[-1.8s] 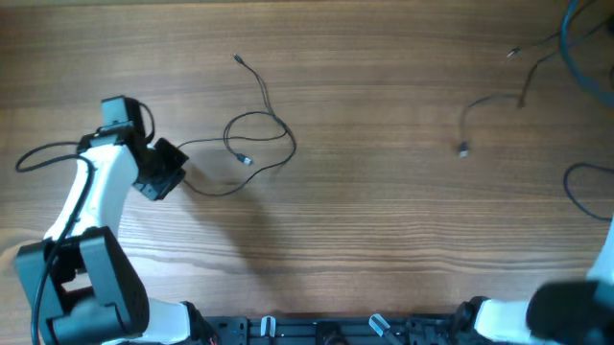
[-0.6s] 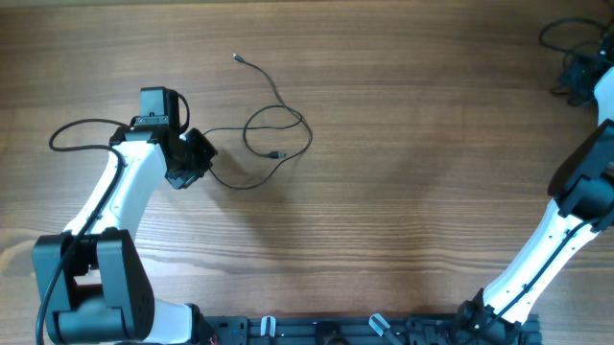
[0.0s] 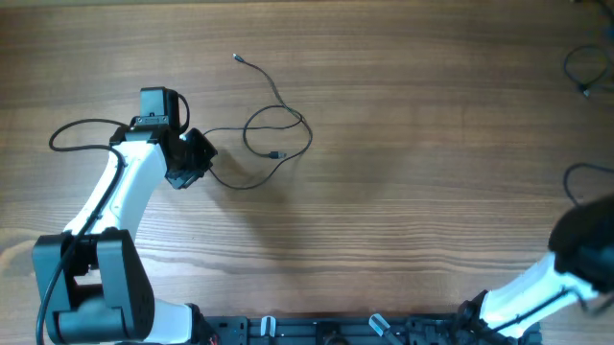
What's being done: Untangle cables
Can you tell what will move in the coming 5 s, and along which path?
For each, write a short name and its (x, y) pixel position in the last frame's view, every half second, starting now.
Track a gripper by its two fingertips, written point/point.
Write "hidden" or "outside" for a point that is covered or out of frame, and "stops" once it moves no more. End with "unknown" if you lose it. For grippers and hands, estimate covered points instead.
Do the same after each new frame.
long black USB cable: (268, 135) (298, 124) (339, 149) (337, 150) (337, 150) (337, 153) (337, 153) (348, 170) (358, 184) (362, 173) (389, 120)
robot's left gripper: (209, 165)/(209, 165) (256, 147)/(256, 147) (274, 162)/(274, 162) (270, 161)/(271, 161) (270, 162)/(271, 161) (270, 161)/(271, 161) (269, 162)/(272, 161) (267, 161)/(274, 159) stops
robot's right gripper: outside (488, 44)/(530, 73) (394, 129)/(430, 143) (353, 139)/(391, 141) (358, 126)/(390, 136) (358, 136)/(388, 143) (360, 138)/(382, 144) (379, 162)/(379, 162) (370, 139)/(413, 142) (368, 154)/(406, 154) (371, 170)/(392, 170)

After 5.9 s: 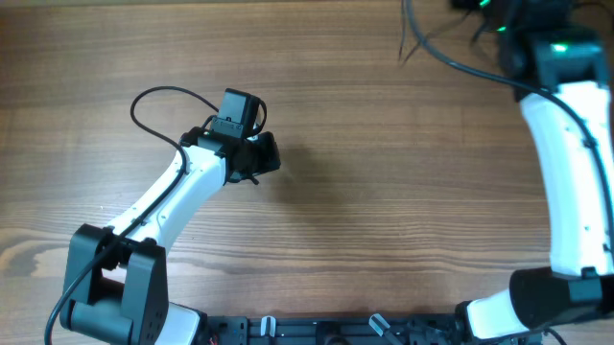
long black USB cable: (436, 25) (487, 43) (462, 55) (451, 60) stops
robot's left gripper: (264, 162)/(277, 158) (264, 162)/(278, 157) (263, 162)/(279, 157) (257, 163)/(284, 154) (249, 167)/(290, 154) stops
robot's right gripper: outside outside (482, 56)/(483, 56) (475, 48)/(521, 49) (520, 15)/(584, 32) (529, 91)/(600, 108) (547, 208)/outside (543, 300)/outside (544, 333)/outside (550, 307)/outside (511, 190)/(564, 208)

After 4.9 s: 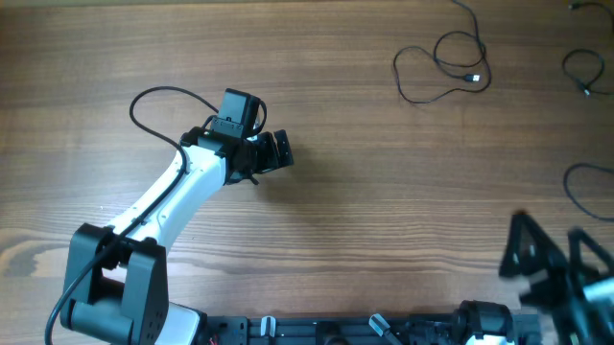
robot's left gripper: (249, 167)/(290, 154) (249, 167)/(290, 154) (249, 167)/(290, 154) (249, 167)/(290, 154) (249, 167)/(290, 154) (249, 167)/(290, 154) (249, 167)/(290, 154) (250, 162)/(290, 149) (217, 123)/(261, 112) (172, 161)/(227, 159) (166, 228)/(216, 218)
robot's right gripper: (519, 206)/(575, 224) (495, 181)/(545, 193) (476, 173)/(522, 179) (466, 168)/(511, 171) (457, 170)/(501, 173) (451, 174)/(498, 175) stops

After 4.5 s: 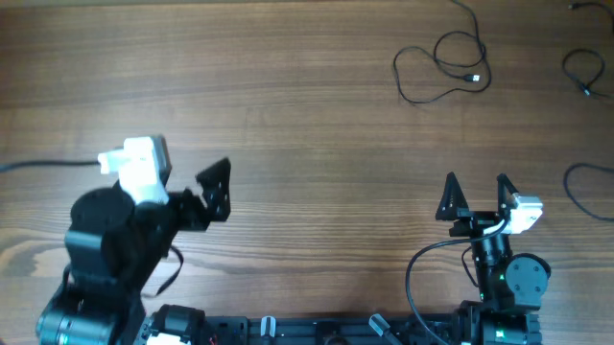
robot's left gripper: (172, 161)/(227, 159) (166, 228)/(216, 218) (160, 252)/(207, 248) (157, 215)/(207, 215) (153, 200)/(208, 206) (187, 176)/(234, 187) (181, 181)/(227, 186) stops

